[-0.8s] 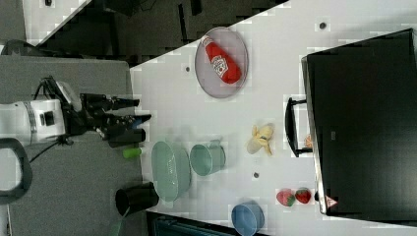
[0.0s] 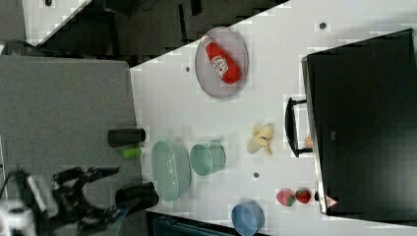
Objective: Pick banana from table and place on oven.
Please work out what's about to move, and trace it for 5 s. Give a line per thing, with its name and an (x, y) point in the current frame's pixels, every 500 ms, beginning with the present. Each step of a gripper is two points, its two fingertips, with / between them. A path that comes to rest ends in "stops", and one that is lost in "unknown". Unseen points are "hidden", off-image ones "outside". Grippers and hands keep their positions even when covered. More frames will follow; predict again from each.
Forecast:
yellow plush peeled banana: (261, 139) (261, 139) (261, 139) (261, 139) (259, 138) (245, 128) (207, 117) (220, 112) (267, 112) (310, 113) (337, 116)
black two-finger gripper: (119, 170)/(129, 208) (169, 151)/(182, 181) (219, 132)/(234, 155) (241, 134)/(257, 153) (251, 140)/(266, 156) (237, 134)/(250, 143) (200, 125)/(215, 132) (211, 122)/(227, 130) (255, 123)/(271, 133) (294, 122)/(310, 138) (313, 117)/(330, 145)

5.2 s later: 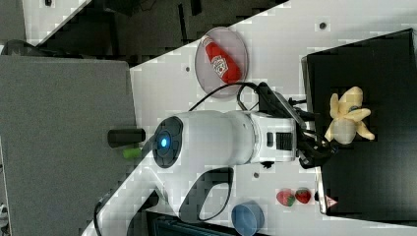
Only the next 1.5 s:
black two-finger gripper: (320, 115)/(338, 148) (286, 121)/(308, 155) (181, 117)/(195, 145) (105, 115)/(113, 138)

